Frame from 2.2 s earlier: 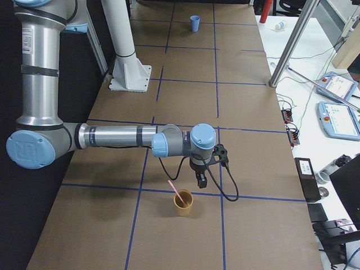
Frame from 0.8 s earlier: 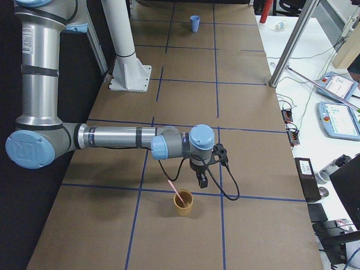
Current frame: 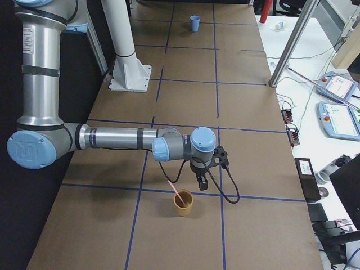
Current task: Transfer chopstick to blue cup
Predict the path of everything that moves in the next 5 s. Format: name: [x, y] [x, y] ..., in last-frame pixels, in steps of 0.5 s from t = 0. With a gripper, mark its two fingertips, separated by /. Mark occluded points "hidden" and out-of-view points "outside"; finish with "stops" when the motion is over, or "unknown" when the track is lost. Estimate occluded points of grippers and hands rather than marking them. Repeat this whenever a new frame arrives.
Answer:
blue cup: [195, 24] [195, 24] [195, 24] [195, 24] [196, 24] [199, 27] [203, 34] [201, 50] [200, 66] [199, 72] [198, 73]
robot's left gripper: outside outside/[199, 2] [198, 7]/[199, 11] [195, 12]/[196, 16] [194, 15]/[195, 17] [196, 15]/[197, 16] [200, 30]/[200, 30] [197, 56]/[198, 56] [198, 62]/[198, 62] [197, 66]/[197, 66] [198, 60]/[200, 63]
robot's right gripper: [196, 168]/[201, 187] [196, 167]/[202, 185] [197, 166]/[203, 184] [197, 165]/[203, 183] [197, 165]/[203, 183] [197, 165]/[203, 183] [198, 164]/[204, 181] [198, 161]/[205, 178] [198, 160]/[205, 176] [199, 158]/[206, 174] [196, 154]/[203, 170]

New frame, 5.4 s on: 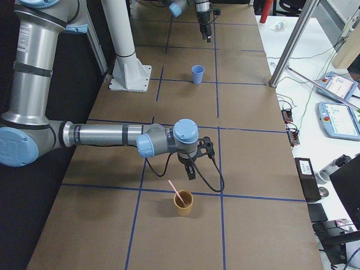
pink chopstick: [178, 194] [178, 194] [178, 194] [178, 194] [179, 193] [180, 192] [183, 188] [191, 182] [198, 157] [206, 116] [204, 93]
tan cup: [183, 202] [183, 202] [183, 202] [183, 202] [184, 202] [184, 202] [188, 201] [194, 199] [197, 199] stops
robot's left gripper: [204, 40]/[208, 43] [206, 35]/[211, 38] [206, 35]/[211, 38] [206, 35]/[211, 38] [205, 34]/[210, 37] [205, 34]/[209, 37] [204, 33]/[209, 36] [203, 33]/[208, 36] [203, 33]/[208, 36] [204, 27]/[208, 31] [204, 22]/[208, 26]
robot's right gripper: [186, 159]/[191, 176] [184, 166]/[185, 185] [175, 174]/[171, 193] [174, 179]/[170, 195] [173, 183]/[170, 196] [172, 188]/[171, 190] [177, 185]/[177, 187] [182, 179]/[182, 181] [184, 153]/[184, 155] [198, 107]/[197, 109] [199, 65]/[198, 66]

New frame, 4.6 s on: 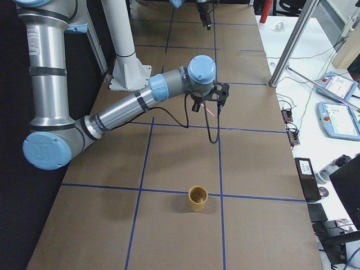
pink chopstick: [207, 110] [204, 90] [201, 70] [199, 63] [197, 66] [196, 70] stops
robot's left gripper: [204, 26]/[208, 30] [204, 21]/[208, 26] [203, 21]/[207, 26] [203, 21]/[207, 26] [203, 21]/[207, 25] [203, 21]/[207, 25] [203, 21]/[206, 25] [202, 13]/[203, 19] [201, 0]/[199, 5] outside outside
robot's right gripper: [199, 100]/[199, 102] [198, 62]/[198, 64] [197, 53]/[196, 54] [196, 52]/[195, 53] [195, 53]/[194, 54] [196, 50]/[193, 56] [202, 47]/[196, 59] [217, 66]/[213, 79] [217, 107]/[217, 123] [199, 142]/[201, 160] [189, 162]/[193, 181]

